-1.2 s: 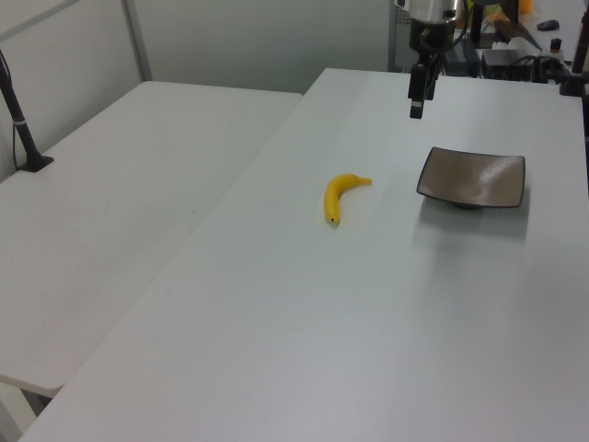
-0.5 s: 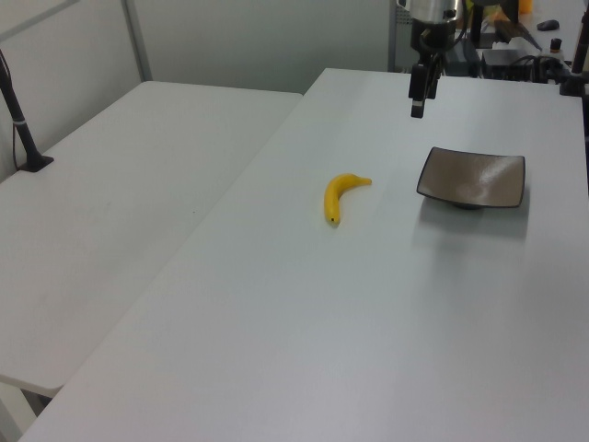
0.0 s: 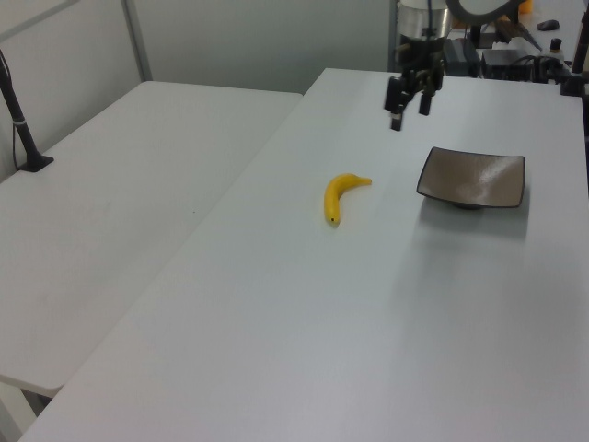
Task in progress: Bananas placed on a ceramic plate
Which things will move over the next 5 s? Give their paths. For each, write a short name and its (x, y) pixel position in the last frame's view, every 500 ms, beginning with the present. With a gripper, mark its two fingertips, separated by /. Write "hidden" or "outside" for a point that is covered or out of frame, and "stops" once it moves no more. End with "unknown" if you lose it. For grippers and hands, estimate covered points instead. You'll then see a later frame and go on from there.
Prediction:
yellow banana: (340, 192) (340, 192) (340, 192) (340, 192) (341, 192) (338, 189) (354, 167) (378, 141) (430, 138) (450, 173) (456, 178)
gripper: (424, 115)/(399, 129) (389, 129)/(354, 133) (363, 157)/(327, 157) (356, 184)/(322, 188) (352, 193)/(324, 196) (336, 190)/(325, 191) (331, 163)/(320, 163) (376, 138)/(366, 143) (434, 135)/(428, 142) (455, 124)/(445, 142) (450, 113)/(438, 135)

